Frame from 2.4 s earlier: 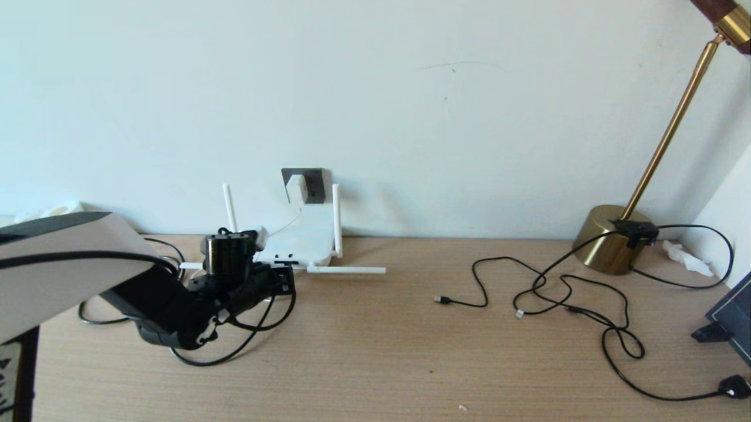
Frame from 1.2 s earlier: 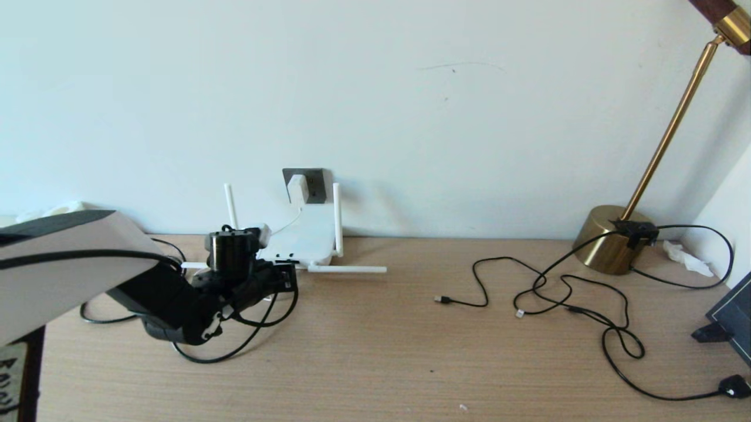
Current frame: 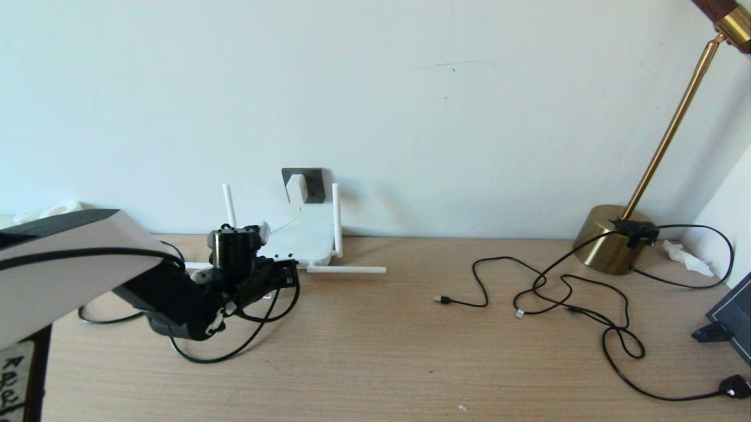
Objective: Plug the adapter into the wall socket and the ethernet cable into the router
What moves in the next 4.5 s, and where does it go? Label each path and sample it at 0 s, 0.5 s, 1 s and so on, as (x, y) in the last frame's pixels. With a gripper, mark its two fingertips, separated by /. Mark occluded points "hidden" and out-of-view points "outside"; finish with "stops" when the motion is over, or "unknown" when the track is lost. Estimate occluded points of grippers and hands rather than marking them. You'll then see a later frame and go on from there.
robot's left gripper: (285, 263)/(288, 263) (283, 272)/(287, 272) (279, 273)/(290, 272) (269, 272)/(301, 271) (264, 275)/(304, 274) (262, 261)/(294, 262) (168, 254)/(171, 254) outside outside outside

